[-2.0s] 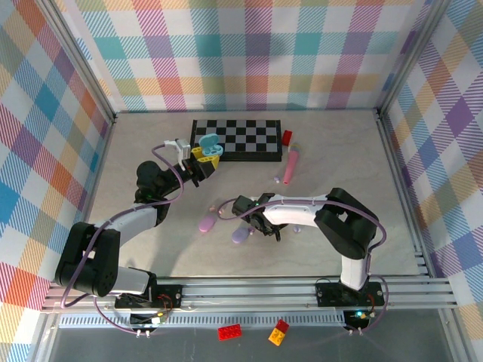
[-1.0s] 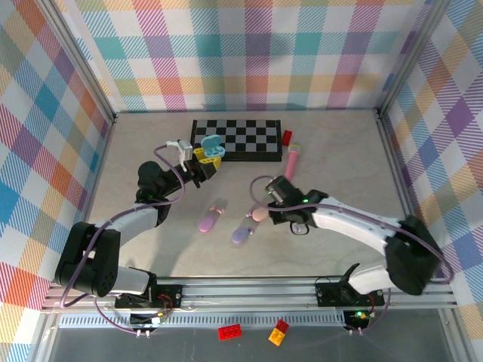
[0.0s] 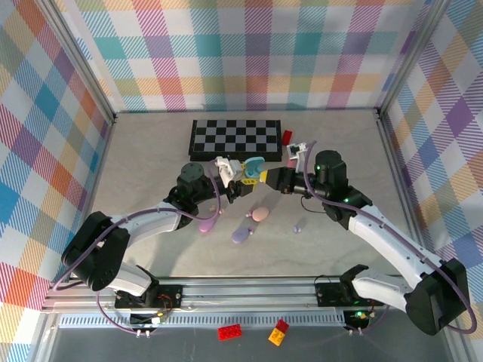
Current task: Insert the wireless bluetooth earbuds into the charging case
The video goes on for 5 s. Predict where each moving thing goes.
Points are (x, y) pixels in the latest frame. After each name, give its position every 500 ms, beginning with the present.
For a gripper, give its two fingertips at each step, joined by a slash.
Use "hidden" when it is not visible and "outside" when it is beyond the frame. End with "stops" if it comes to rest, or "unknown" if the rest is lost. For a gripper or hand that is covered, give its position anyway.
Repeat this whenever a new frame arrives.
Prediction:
teal charging case: (254, 167) (262, 173) (263, 173) (263, 173) (263, 174) (263, 174) (264, 172) (265, 169) (263, 170) (258, 177) (252, 185)
robot's left gripper: (254, 170)/(258, 179) (262, 176)/(266, 185) (263, 175)/(266, 185) (262, 176)/(266, 185) (262, 174)/(266, 183) (263, 176)/(267, 185) (263, 176)/(267, 185) (266, 170)/(270, 179) (266, 166)/(270, 175) (252, 167)/(264, 191) (233, 184)/(249, 203)
robot's right gripper: (262, 175)/(264, 175) (261, 173)/(263, 173) (261, 173)/(263, 173) (259, 174)/(262, 174) (264, 173)/(271, 173) (257, 157)/(265, 156) (269, 168)/(279, 169) (267, 166)/(270, 174) (266, 165)/(266, 168) (268, 169)/(270, 172) (251, 181)/(254, 184)

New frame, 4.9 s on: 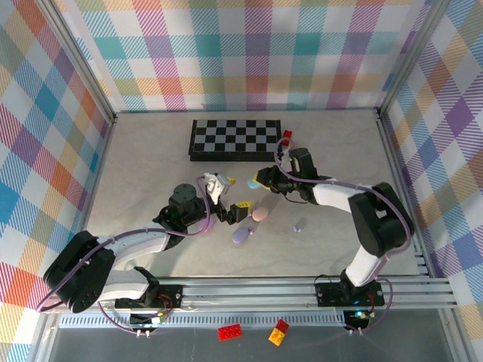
teal charging case: (254, 183) (243, 190) stops
lavender charging case: (241, 235) (241, 235) hidden hidden (241, 235) hidden (252, 218) (261, 215) stops
robot's left gripper: (235, 182)/(250, 202) (230, 194)/(246, 211) (227, 217)/(246, 231) (226, 226)/(244, 238) (231, 232)/(243, 242) (238, 232)/(245, 238) (248, 217)/(254, 225) (259, 214)/(264, 223) stops
robot's right gripper: (255, 179)/(258, 182) (243, 184)/(248, 188) (249, 175)/(261, 179) (266, 173)/(279, 178) (267, 175)/(280, 179) (273, 171)/(286, 176) (273, 193)/(283, 198) (267, 209)/(271, 214) stops

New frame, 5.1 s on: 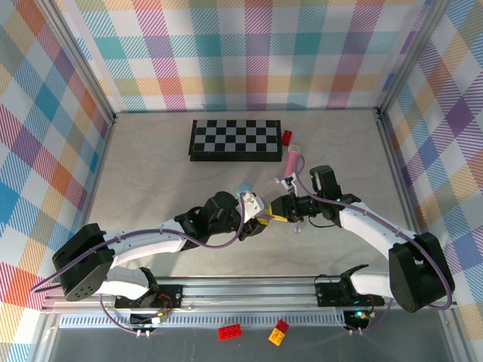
lavender charging case: (265, 213) (268, 207) (272, 186) (276, 186) (277, 188) (278, 186) (279, 186) (278, 189) (271, 194) (267, 196) (266, 195)
robot's left gripper: (262, 212)/(267, 221) (260, 201)/(272, 224) (260, 179)/(276, 201) (272, 177)/(281, 199) (279, 181)/(283, 197) (279, 182)/(283, 196) (280, 185)/(282, 194) (278, 188)/(280, 197) (268, 194)/(269, 202) stops
robot's right gripper: (266, 212)/(269, 214) (271, 204)/(272, 206) (278, 184)/(278, 188) (283, 184)/(282, 187) (284, 186)/(283, 189) (285, 183)/(284, 186) (285, 183)/(284, 186) (292, 180)/(292, 190) (289, 184)/(300, 172) (267, 207)/(275, 185) (266, 200)/(277, 177)

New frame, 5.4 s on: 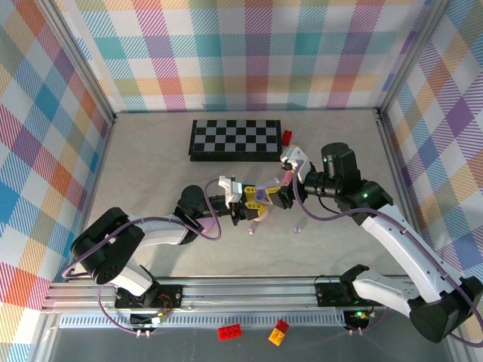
lavender charging case: (265, 195) (264, 193) (252, 187) (239, 180) (224, 172) (221, 172) (221, 173) (221, 173) (221, 173) (232, 179) (248, 188)
robot's left gripper: (266, 195)/(267, 204) (264, 195)/(265, 204) (258, 191)/(259, 200) (236, 181)/(239, 188) (223, 175)/(227, 182) (221, 176)/(225, 182) (222, 177)/(226, 184) (222, 177)/(226, 184) (222, 177)/(226, 184) (232, 183)/(235, 190) (248, 191)/(250, 199)
robot's right gripper: (268, 190)/(282, 167) (281, 182)/(298, 165) (299, 204)/(317, 207) (292, 232)/(312, 231) (287, 231)/(301, 226) (292, 230)/(301, 226) (294, 230)/(299, 227) (295, 230)/(300, 227) (294, 227)/(298, 226) (286, 204)/(290, 204) (271, 189)/(274, 189)

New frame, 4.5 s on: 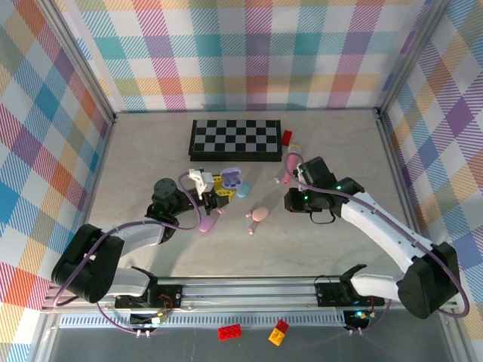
lavender charging case: (232, 179) (248, 188) (256, 192) (257, 190) (257, 190) (256, 189) (251, 187) stops
pink toy microphone: (291, 164) (291, 164) (291, 164) (291, 164) (291, 164) (291, 164) (291, 164) (291, 164) (295, 164) (299, 165) (304, 166)
robot's left gripper: (232, 182)/(235, 190) (248, 191)/(250, 199) (256, 194)/(257, 203) (258, 193)/(259, 202) (258, 193)/(259, 202) (257, 191)/(258, 200) (250, 190)/(252, 198) stops
robot's right gripper: (286, 204)/(290, 204) (272, 189)/(274, 189) (264, 190)/(266, 190) (264, 190)/(266, 190) (265, 192)/(267, 191) (276, 185)/(282, 183) (282, 180)/(291, 183) (266, 171)/(278, 172) (266, 175)/(279, 174) (266, 181)/(276, 180) (268, 182)/(274, 182)

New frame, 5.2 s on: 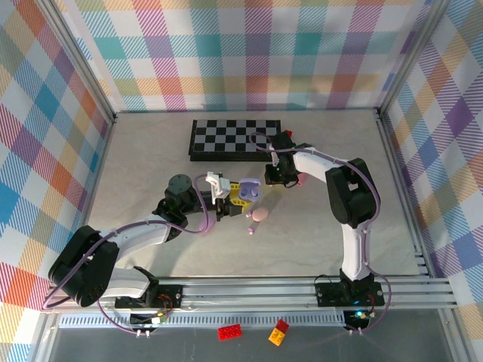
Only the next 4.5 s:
lavender charging case: (249, 189) (249, 190) (249, 190) (249, 190) (247, 186) (246, 178) (244, 173) (243, 172) hidden (242, 170)
first lavender earbud: (254, 193) (254, 194) (254, 194) (254, 194) (252, 190) (251, 181) (249, 178) hidden hidden hidden
pink toy microphone: (306, 166) (309, 167) (311, 167) (313, 168) (317, 170) (321, 172) (327, 175) (333, 177) (337, 180) (340, 183)
robot's left gripper: (248, 192)/(250, 201) (248, 192)/(250, 201) (248, 192)/(250, 201) (248, 193)/(250, 201) (247, 190)/(249, 198) (244, 181)/(248, 188) (244, 176)/(248, 183) stops
robot's right gripper: (269, 182)/(273, 182) (267, 182)/(273, 182) (266, 182)/(271, 182) (266, 182)/(270, 182) (272, 179)/(276, 179) (274, 168)/(278, 167) (253, 167)/(258, 165) (239, 172)/(244, 169) (237, 173)/(243, 170) (241, 170)/(251, 166)

